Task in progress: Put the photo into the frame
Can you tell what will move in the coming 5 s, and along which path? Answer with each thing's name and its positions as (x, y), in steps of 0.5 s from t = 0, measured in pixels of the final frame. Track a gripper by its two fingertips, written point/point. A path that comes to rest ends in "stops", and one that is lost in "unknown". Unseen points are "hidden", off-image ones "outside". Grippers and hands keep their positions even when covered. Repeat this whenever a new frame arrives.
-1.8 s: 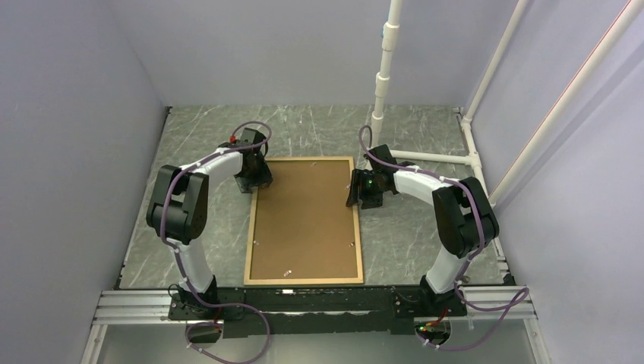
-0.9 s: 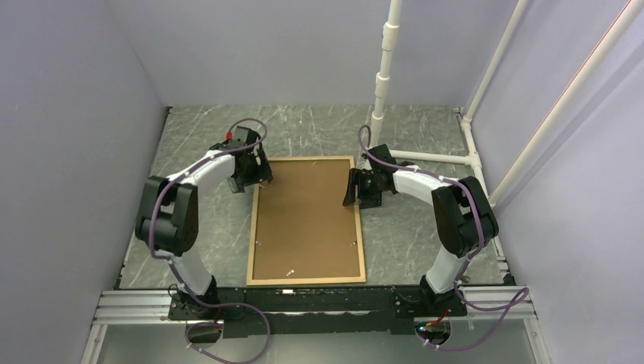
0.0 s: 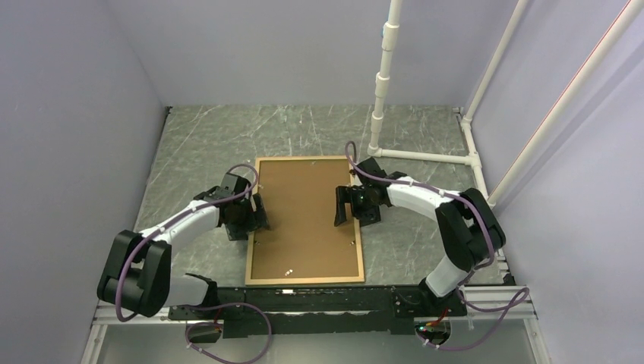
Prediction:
robot's left gripper: (248, 237)/(270, 228) (258, 244)/(278, 237) (289, 272)/(313, 268) (304, 264)/(330, 262) (283, 216)/(304, 205) (278, 190)/(299, 179) (248, 204)/(272, 191) (222, 231)/(247, 216) (222, 247)/(247, 233) (239, 244)/(254, 233) (232, 255)/(254, 239)
robot's right gripper: (335, 224)/(358, 225) (329, 203)/(353, 202) (314, 185)/(339, 180) (328, 173)/(355, 169) (365, 218)/(392, 219) (363, 233)/(379, 235) (366, 219)/(367, 219) (362, 207)/(387, 207) (355, 225)/(381, 226) (356, 223)/(383, 223) (351, 214)/(378, 213)

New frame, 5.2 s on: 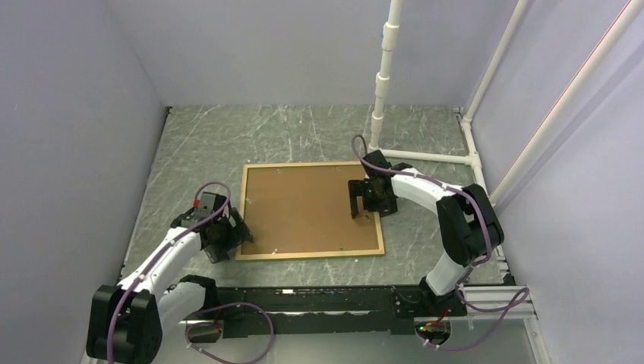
green picture frame with brown backing: (309, 209) (309, 209) (309, 209) (309, 208) (308, 208) (308, 206) (315, 217) stops
robot's left gripper: (228, 257)/(251, 241) (228, 257)/(251, 241) (228, 257)/(251, 241) (228, 257)/(251, 242) (228, 257)/(251, 242) (235, 252)/(252, 242) (246, 270)/(261, 265) (245, 256)/(274, 245) (237, 234)/(263, 222) (240, 224)/(261, 214) (243, 218)/(248, 216)
robot's right gripper: (353, 216)/(380, 215) (360, 218)/(380, 218) (375, 216)/(376, 216) (371, 212)/(381, 213) (371, 212)/(376, 213) (374, 213)/(375, 213) (379, 215)/(381, 215) (365, 216)/(389, 222) (363, 216)/(388, 222) stops

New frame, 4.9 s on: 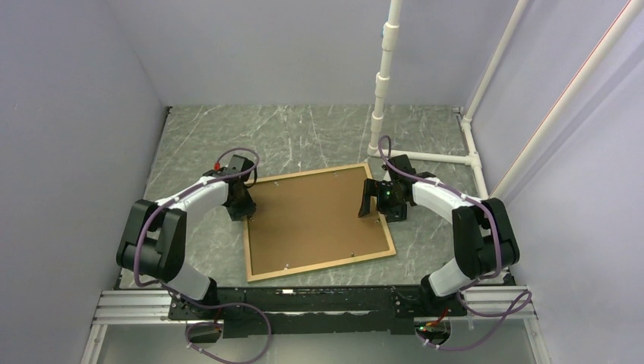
green picture frame with brown backing: (316, 220) (316, 220) (316, 222) (316, 222) (309, 204) (298, 201) (298, 201) (298, 201) (299, 196) (296, 192) (291, 191)
robot's left gripper: (243, 219)/(250, 215) (246, 217)/(246, 217) (237, 226)/(262, 215) (246, 248)/(268, 236) (241, 220)/(263, 207) (220, 202)/(247, 191) (234, 215)/(262, 207) (258, 213)/(286, 215) (281, 213)/(308, 226) (303, 219)/(323, 243) (300, 216)/(313, 234)
robot's right gripper: (359, 216)/(384, 221) (359, 215)/(384, 221) (360, 216)/(384, 221) (359, 215)/(384, 221) (353, 209)/(377, 216) (346, 219)/(371, 221) (358, 238)/(376, 240) (363, 243)/(364, 243) (367, 235)/(369, 235) (367, 225)/(368, 226) (365, 224)/(367, 224)

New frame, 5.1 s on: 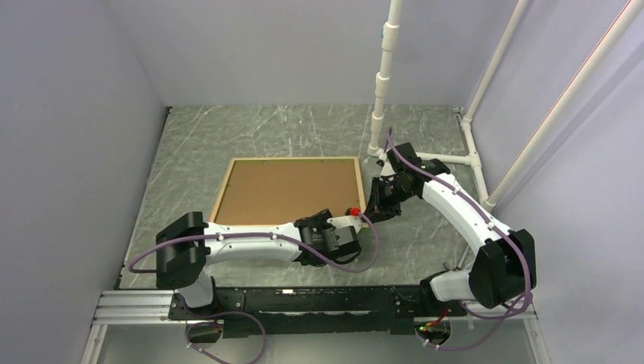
green picture frame with brown backing: (290, 191) (275, 189) (272, 187) (267, 186) (265, 188) (266, 190) (267, 195) (264, 204) (260, 212) (261, 207) (274, 190)
robot's left gripper: (301, 221)/(308, 231) (292, 219)/(295, 224) (284, 214)/(288, 220) (271, 216)/(276, 222) (264, 220)/(269, 228) (266, 223)/(271, 231) (270, 226)/(275, 234) (271, 221)/(279, 233) (286, 197)/(312, 226) (274, 191)/(300, 217) (286, 211)/(313, 231)
robot's right gripper: (364, 222)/(366, 222) (356, 211)/(362, 213) (359, 181)/(383, 179) (355, 175)/(376, 159) (350, 195)/(361, 157) (334, 227)/(326, 190) (315, 226)/(310, 209) (313, 219)/(310, 210) (317, 215)/(315, 206) (323, 203)/(323, 194) (328, 170)/(330, 166)

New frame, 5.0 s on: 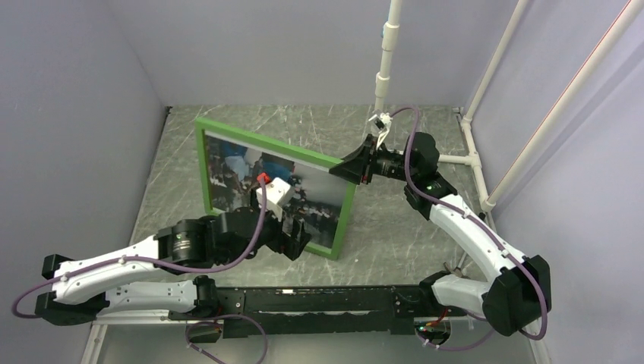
green picture frame with brown backing: (276, 188) (284, 205) (287, 219) (289, 224) (290, 222) (292, 215) (294, 209) (289, 205) (279, 204) stops
robot's left gripper: (286, 214)/(313, 233) (274, 244)/(302, 248) (263, 259)/(286, 250) (252, 266)/(281, 257) (245, 273)/(272, 262) (255, 257)/(281, 245) (252, 232)/(280, 226) (253, 214)/(280, 210) (267, 203)/(294, 198) (249, 237)/(275, 226) (243, 272)/(267, 257)
robot's right gripper: (329, 169)/(331, 166) (345, 190)/(348, 192) (353, 206)/(358, 208) (358, 214)/(379, 222) (353, 213)/(373, 218) (348, 215)/(367, 220) (346, 230)/(365, 232) (317, 253)/(336, 250) (300, 282)/(317, 273) (313, 242)/(333, 238) (315, 180)/(339, 176)

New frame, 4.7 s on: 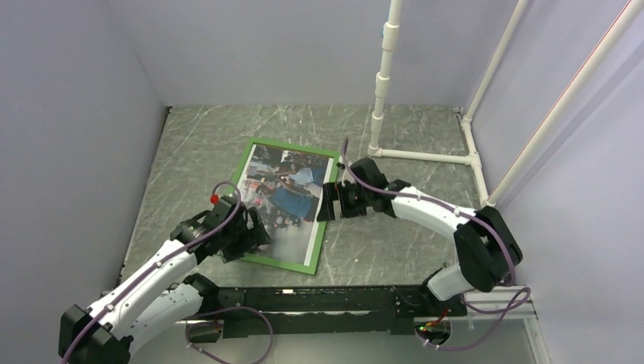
green picture frame with brown backing: (278, 204) (278, 204) (278, 204) (280, 205) (287, 209) (291, 213) (296, 216) (302, 212) (312, 207) (320, 206) (322, 213)
robot's left gripper: (245, 254)/(270, 241) (244, 274)/(269, 259) (250, 268)/(274, 252) (252, 266)/(274, 249) (246, 263)/(268, 245) (234, 258)/(258, 241) (231, 247)/(258, 235) (237, 232)/(264, 223) (249, 208)/(276, 203) (256, 197)/(283, 192) (254, 210)/(281, 204)
robot's right gripper: (317, 219)/(339, 216) (314, 170)/(338, 165) (312, 147)/(336, 142) (307, 146)/(327, 146) (322, 164)/(343, 165) (334, 185)/(355, 186) (344, 202)/(367, 203) (352, 210)/(375, 212) (361, 226)/(385, 229) (363, 236)/(388, 240) (366, 240)/(392, 244)

